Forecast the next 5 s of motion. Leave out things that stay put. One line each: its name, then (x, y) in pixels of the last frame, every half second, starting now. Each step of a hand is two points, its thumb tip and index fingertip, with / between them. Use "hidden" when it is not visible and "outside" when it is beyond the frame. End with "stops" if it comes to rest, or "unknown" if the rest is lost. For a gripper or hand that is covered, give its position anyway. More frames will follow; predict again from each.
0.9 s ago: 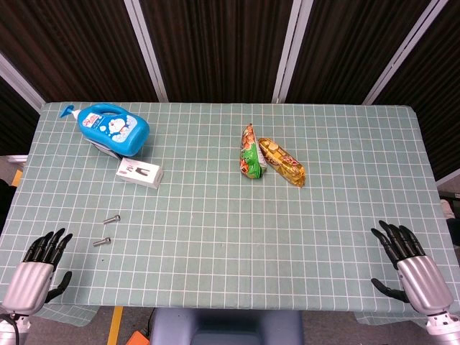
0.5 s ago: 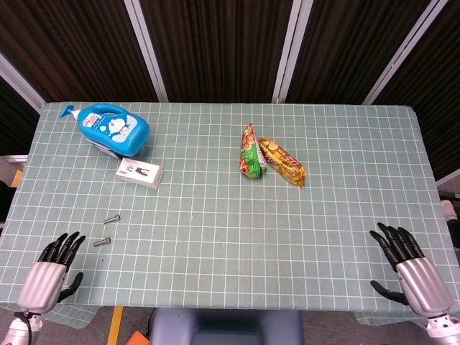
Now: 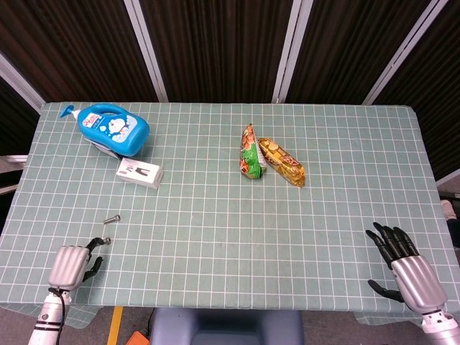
silver metal bolt: (102, 241) (102, 241) (102, 241) (103, 241) (106, 240) (113, 239) stops
left hand: (101, 257)/(104, 242) (95, 246)/(95, 238) (96, 247)/(96, 239) (97, 245)/(97, 240) (99, 243)/(99, 238) (109, 242)/(109, 237) (113, 241)/(113, 236) (110, 239)/(111, 229) (102, 228)/(102, 217) (104, 223)/(104, 212) (108, 224)/(108, 213)

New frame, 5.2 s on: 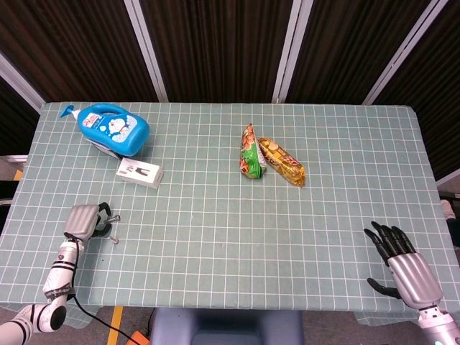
silver metal bolt: (112, 219) (112, 219) (112, 219) (110, 220) (110, 219) (98, 213) hidden hidden hidden hidden hidden
left hand: (110, 224)/(109, 214) (110, 225)/(110, 216) (108, 223)/(108, 218) (107, 222)/(107, 217) (106, 221)/(106, 216) (96, 215)/(96, 208) (94, 215)/(92, 211) (99, 213)/(97, 211) (102, 214)/(100, 211) (104, 217)/(102, 214) (105, 217)/(103, 214)

